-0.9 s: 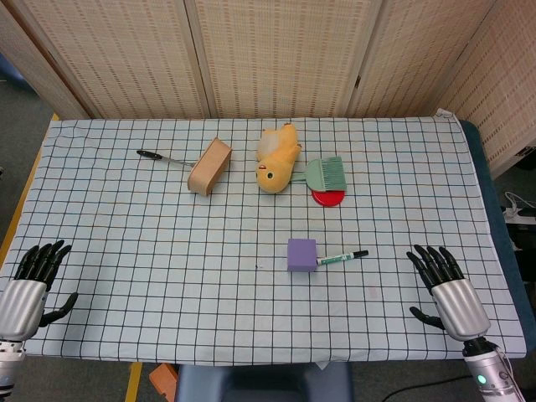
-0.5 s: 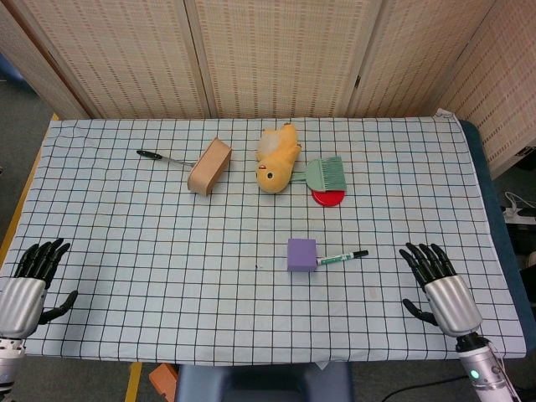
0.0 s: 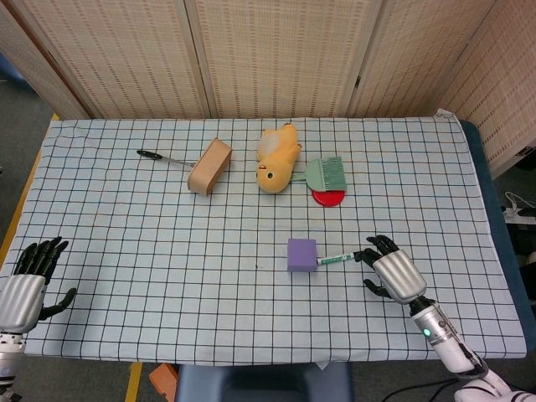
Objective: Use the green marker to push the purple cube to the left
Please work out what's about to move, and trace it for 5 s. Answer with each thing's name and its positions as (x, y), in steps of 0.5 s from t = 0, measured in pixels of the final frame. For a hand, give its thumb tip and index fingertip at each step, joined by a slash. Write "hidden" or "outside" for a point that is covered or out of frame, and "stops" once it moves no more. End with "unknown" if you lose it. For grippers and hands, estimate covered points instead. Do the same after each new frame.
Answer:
purple cube: (301, 255) (301, 255) (301, 255) (301, 255) (301, 255) (302, 255) (302, 255) (302, 256) (297, 256) (277, 260) (246, 267)
green marker with black cap: (343, 257) (343, 257) (343, 257) (342, 258) (342, 261) (345, 265) (350, 266) (353, 257) (341, 254) (316, 253) (284, 256)
left robot hand: (75, 289)/(68, 242) (72, 288)/(64, 241) (69, 289)/(62, 241) (69, 290)/(61, 242) (70, 290)/(62, 243) (68, 290)/(60, 242) stops
right robot hand: (365, 281)/(356, 258) (348, 266)/(341, 249) (337, 262)/(331, 250) (334, 263)/(329, 253) (334, 265)/(329, 255) (336, 268)/(330, 256) (340, 268)/(334, 255) (344, 261)/(339, 247) (331, 258)/(325, 244) (306, 258)/(300, 243) (275, 261)/(268, 247)

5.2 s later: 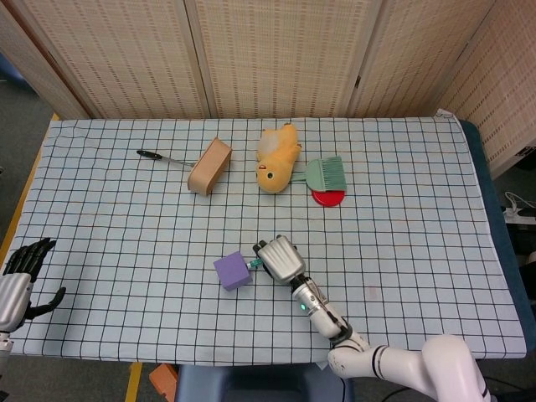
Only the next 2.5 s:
purple cube: (233, 271) (211, 282) (198, 288) stops
green marker with black cap: (271, 258) (250, 267) (241, 268) (270, 258) (326, 265) (347, 275)
right robot hand: (262, 263)/(255, 249) (242, 272)/(233, 258) (233, 273)/(224, 259) (263, 263)/(253, 250) (318, 271)/(309, 256) (353, 284)/(342, 250)

